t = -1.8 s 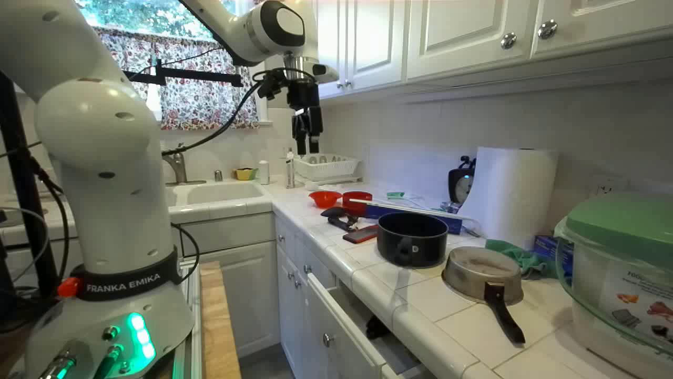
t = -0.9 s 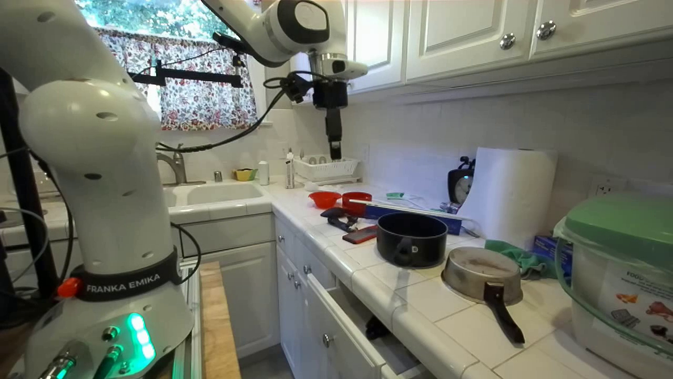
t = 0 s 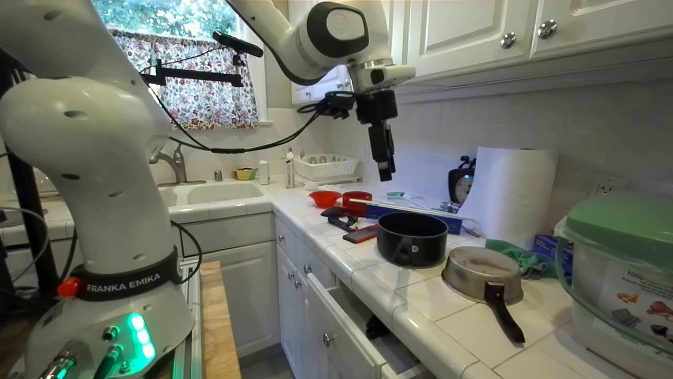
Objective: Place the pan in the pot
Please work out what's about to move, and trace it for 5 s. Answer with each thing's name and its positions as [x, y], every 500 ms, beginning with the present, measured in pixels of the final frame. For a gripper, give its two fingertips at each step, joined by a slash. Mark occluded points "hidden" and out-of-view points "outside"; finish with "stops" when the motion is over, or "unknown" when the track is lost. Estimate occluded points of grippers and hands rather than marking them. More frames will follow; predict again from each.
gripper: [388, 180]/[392, 173] [402, 196]/[420, 187] [438, 222]/[461, 209] [440, 231]/[464, 218] [454, 252]/[487, 237] [468, 277]/[500, 258] [475, 284]/[508, 264] [475, 282]/[504, 261] [480, 287]/[508, 265] [488, 299]/[515, 276] [497, 312]/[519, 286]

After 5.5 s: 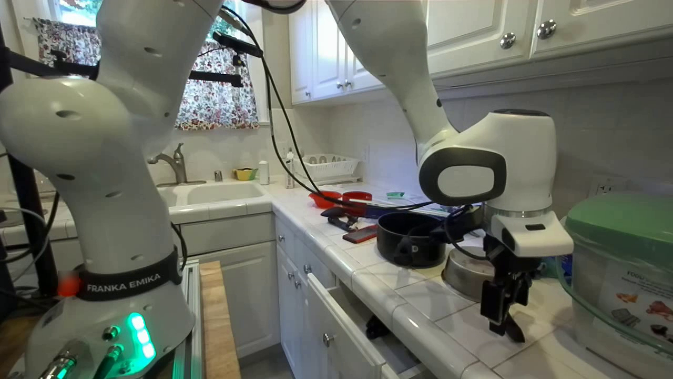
steel pan with black handle: [484, 282] [471, 283] [457, 283] [449, 282] [458, 278] [468, 273] [474, 269] [478, 263] [488, 254] [496, 243] [503, 235]
plastic container with green lid: [627, 284] [627, 284] [627, 284] [628, 285] [633, 287] [637, 288] [642, 290] stops
gripper: [498, 331]/[519, 304] [506, 338]/[520, 320] [518, 336]/[525, 327] [520, 337]/[528, 331] [528, 336]/[536, 330] [549, 318]/[557, 312] [549, 303]/[556, 297] [553, 291]/[560, 285] [568, 258]/[573, 251] [570, 223]/[573, 216] [563, 203]/[565, 197]

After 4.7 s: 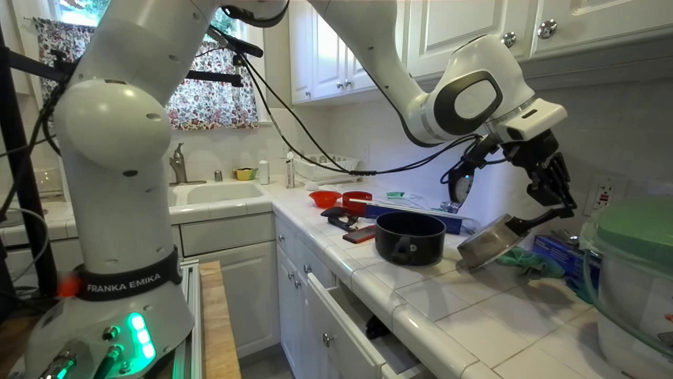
steel pan with black handle: [498, 239] [504, 233] [504, 230] [494, 217] [483, 204] [470, 192] [450, 187] [433, 191] [427, 198] [425, 203] [438, 202]
gripper: [567, 216]/[570, 209] [563, 198]/[564, 191] [551, 187]/[552, 181] [538, 168]/[539, 163] [521, 146]/[521, 142] [505, 130]/[504, 127] [479, 126]/[478, 124] [460, 132]/[460, 130] [451, 145]/[450, 143] [453, 148]/[452, 147] [475, 146]/[473, 145]

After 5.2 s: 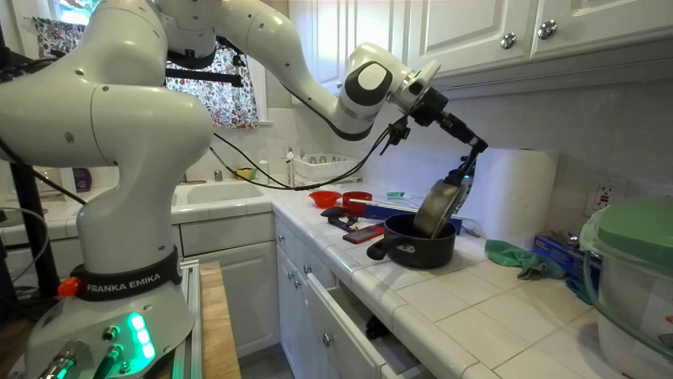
steel pan with black handle: [443, 202] [451, 203] [447, 206] [444, 210] [441, 213] [437, 215] [435, 216] [432, 216] [421, 215] [415, 222] [419, 226]
gripper: [483, 147]/[482, 145] [494, 147]/[493, 145] [488, 152]/[486, 151] [484, 156]/[482, 155] [478, 161]/[477, 160] [470, 166]/[469, 164] [464, 166]/[463, 164] [461, 166]/[461, 164] [457, 172]/[459, 167] [456, 172]/[459, 164] [453, 178]/[459, 169]

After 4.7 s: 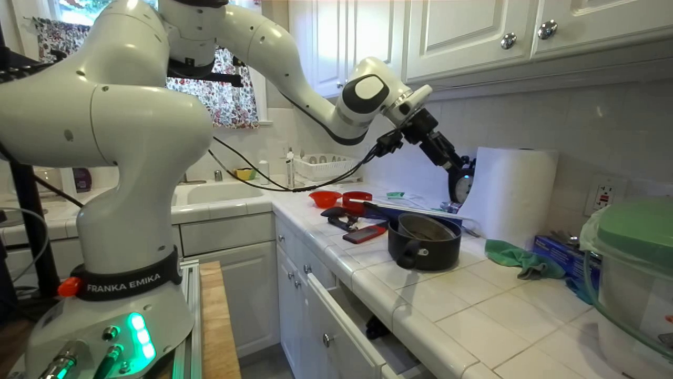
gripper: [457, 173]/[461, 165] [446, 182]/[454, 173] [443, 190]/[449, 181] [420, 201]/[424, 192] [419, 202]/[423, 193] [420, 194]/[423, 182] [400, 189]/[400, 175] [380, 204]/[381, 188] [393, 214]/[391, 198] [387, 214]/[385, 200] [384, 218]/[383, 210]

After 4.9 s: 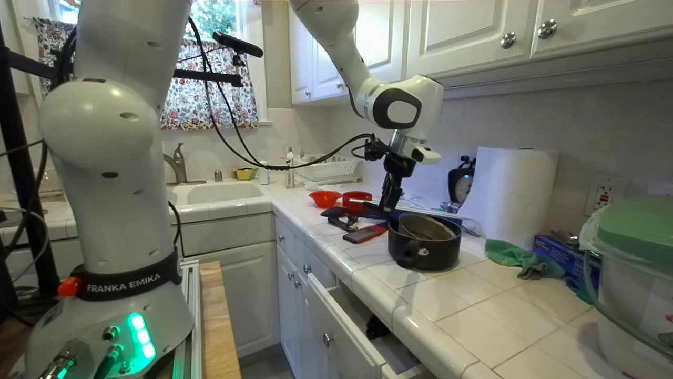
steel pan with black handle: [419, 226] [419, 225] [424, 226] [428, 227] stops
black pot: [424, 243] [425, 238] [431, 240] [435, 241] stops
gripper: [384, 217]/[383, 207] [384, 217]/[383, 214] [389, 217]/[389, 213] [398, 216]/[397, 213] [410, 213]/[407, 210] [416, 214]/[411, 210] [417, 217]/[411, 213] [418, 218]/[411, 214] [418, 220]/[411, 216] [422, 221]/[410, 215] [444, 216]/[418, 205]

